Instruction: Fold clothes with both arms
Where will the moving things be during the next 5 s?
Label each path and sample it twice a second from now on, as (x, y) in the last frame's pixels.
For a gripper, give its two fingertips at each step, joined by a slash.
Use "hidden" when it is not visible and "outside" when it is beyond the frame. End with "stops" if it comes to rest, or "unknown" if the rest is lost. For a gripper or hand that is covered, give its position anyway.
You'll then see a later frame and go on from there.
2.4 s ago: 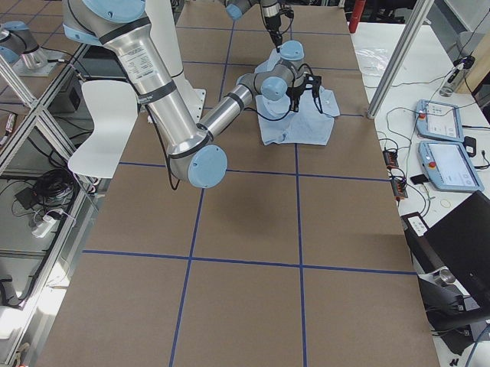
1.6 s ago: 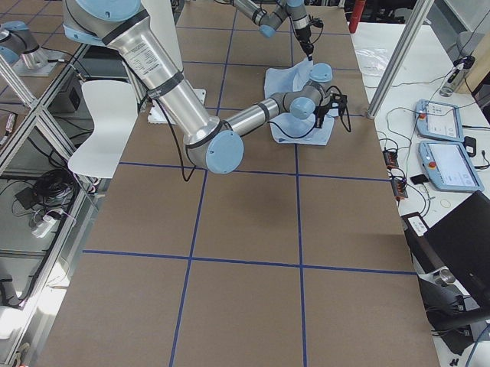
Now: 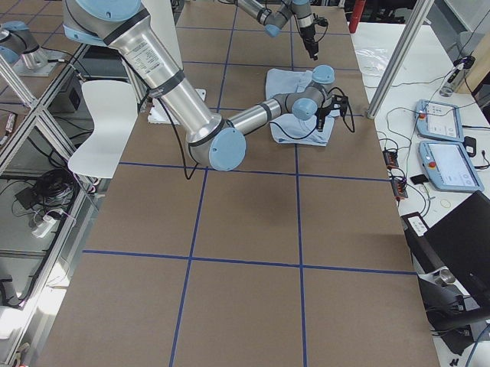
light blue shirt: (300, 107) (300, 107) (300, 107) (300, 107) (300, 107) (300, 107) (295, 111) (276, 125) (257, 135) (237, 139) (230, 140)
robot's left gripper: (311, 55)/(315, 58) (304, 45)/(310, 48) (303, 43)/(309, 46) (303, 43)/(309, 46) (303, 43)/(308, 46) (302, 43)/(308, 46) (302, 42)/(308, 46) (301, 42)/(307, 45) (301, 41)/(307, 44) (300, 40)/(305, 43) (287, 55)/(292, 58)
robot's right gripper: (320, 125)/(319, 132) (301, 122)/(299, 137) (276, 131)/(275, 147) (275, 132)/(274, 146) (279, 133)/(279, 144) (280, 137)/(280, 138) (273, 132)/(273, 132) (249, 141)/(249, 141) (203, 138)/(203, 138) (175, 125)/(176, 131) (208, 102)/(210, 118)

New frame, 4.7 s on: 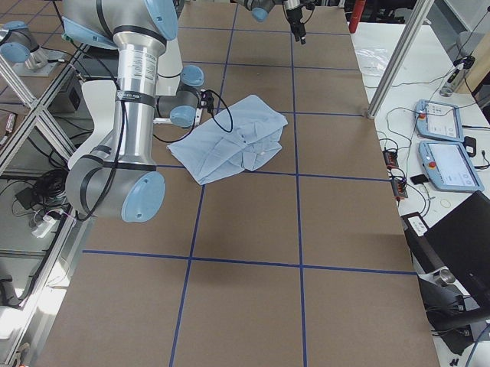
light blue shirt: (230, 140) (230, 140) (230, 140) (230, 140) (230, 140) (236, 135) (250, 125) (264, 120) (278, 115) stops
robot's left gripper: (298, 42)/(303, 45) (277, 68)/(282, 72) (253, 90)/(258, 96) (248, 95)/(252, 101) (250, 99)/(251, 100) (257, 93)/(257, 93) (284, 82)/(284, 83) (315, 89)/(315, 89) (326, 89)/(326, 89) (331, 76)/(334, 79) (322, 55)/(326, 60)
robot's right gripper: (183, 117)/(184, 127) (222, 98)/(225, 116) (245, 101)/(246, 119) (247, 100)/(248, 118) (247, 101)/(248, 119) (247, 103)/(249, 121) (248, 104)/(250, 122) (250, 103)/(252, 121) (251, 105)/(252, 122) (256, 103)/(257, 119) (259, 100)/(261, 115)

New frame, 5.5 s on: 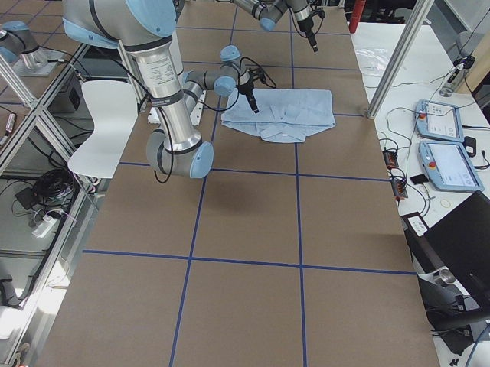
robot's right gripper: (253, 100)/(258, 111) (255, 101)/(261, 109) (250, 106)/(257, 113) (249, 109)/(256, 116) (250, 110)/(257, 117) (253, 113)/(260, 119) (256, 116)/(264, 122) (252, 133)/(260, 140) (258, 135)/(267, 143) (278, 109)/(287, 117) (289, 106)/(297, 115)

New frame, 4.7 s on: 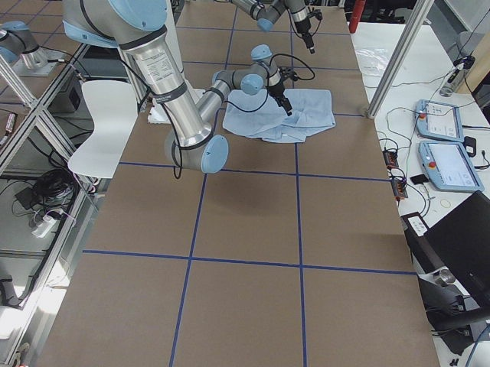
robot's left gripper: (309, 49)/(312, 54) (309, 49)/(312, 54) (309, 49)/(312, 54) (309, 49)/(312, 54) (309, 49)/(312, 54) (308, 50)/(311, 54) (278, 60)/(283, 63) (242, 81)/(248, 86) (235, 90)/(241, 96) (235, 93)/(238, 96) (234, 92)/(236, 95)
robot's right gripper: (284, 106)/(292, 115) (290, 108)/(297, 116) (295, 115)/(297, 117) (303, 123)/(304, 123) (305, 135)/(307, 138) (301, 122)/(309, 132) (288, 110)/(295, 123) (280, 106)/(285, 120) stops

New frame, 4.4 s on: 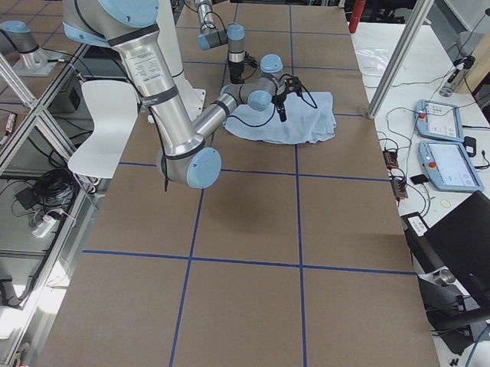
robot's left gripper: (235, 93)/(238, 96) (234, 92)/(237, 96) (235, 88)/(235, 88) stops
robot's right gripper: (279, 106)/(283, 121) (279, 106)/(283, 121) (273, 105)/(276, 120) (254, 103)/(252, 118) (241, 108)/(235, 121) (235, 114)/(226, 124) (232, 117)/(223, 126) (229, 118)/(219, 128) stops

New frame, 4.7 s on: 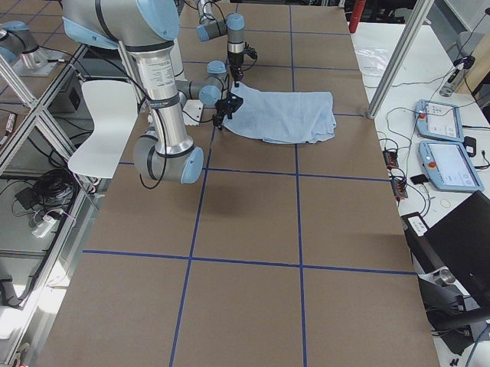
light blue shirt: (279, 115) (279, 115) (279, 115) (279, 115) (280, 115) (280, 115) (280, 115) (267, 113) (259, 112) (260, 112) (264, 111)
robot's left gripper: (237, 87)/(237, 87) (237, 87)/(237, 87) (237, 87)/(237, 87) (237, 88)/(237, 88) (237, 88)/(237, 88) (237, 88)/(237, 88) (236, 85)/(236, 85) (220, 77)/(220, 77) (206, 70)/(206, 70) (226, 66)/(226, 66) (256, 68)/(256, 68)
robot's right gripper: (230, 120)/(221, 130) (229, 120)/(220, 130) (229, 120)/(221, 129) (230, 121)/(223, 128) (229, 122)/(226, 126) (229, 122)/(229, 123) (229, 116)/(229, 116) (217, 105)/(217, 105) (207, 93)/(207, 93) (232, 91)/(232, 91) (265, 93)/(265, 93)

